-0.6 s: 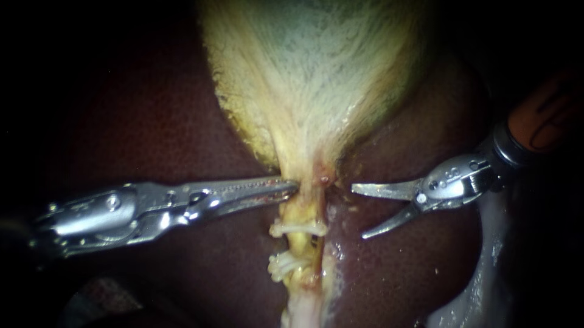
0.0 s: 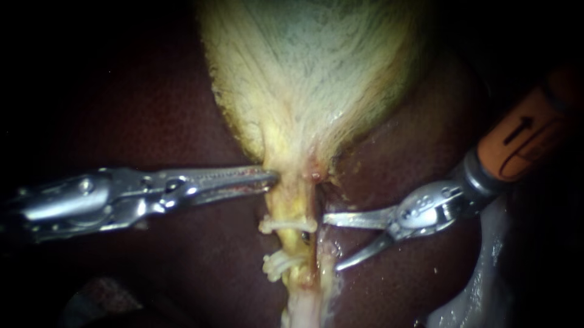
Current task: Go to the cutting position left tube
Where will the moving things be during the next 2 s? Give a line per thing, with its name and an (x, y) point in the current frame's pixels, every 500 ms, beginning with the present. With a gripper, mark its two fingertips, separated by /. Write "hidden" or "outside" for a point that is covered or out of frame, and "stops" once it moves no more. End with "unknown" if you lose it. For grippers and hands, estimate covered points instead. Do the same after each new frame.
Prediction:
yellowish tube with white clips: (292, 229) (289, 234) (287, 240) (280, 233) (276, 230)
left gripper: (277, 175)/(276, 183) (274, 184)/(272, 191) (271, 192)/(269, 200) (272, 180)/(270, 187) (272, 172)/(270, 179)
right gripper: (323, 219)/(336, 269) (308, 223)/(312, 272) (293, 228)/(288, 274) (274, 232)/(262, 277) (263, 234)/(245, 279)

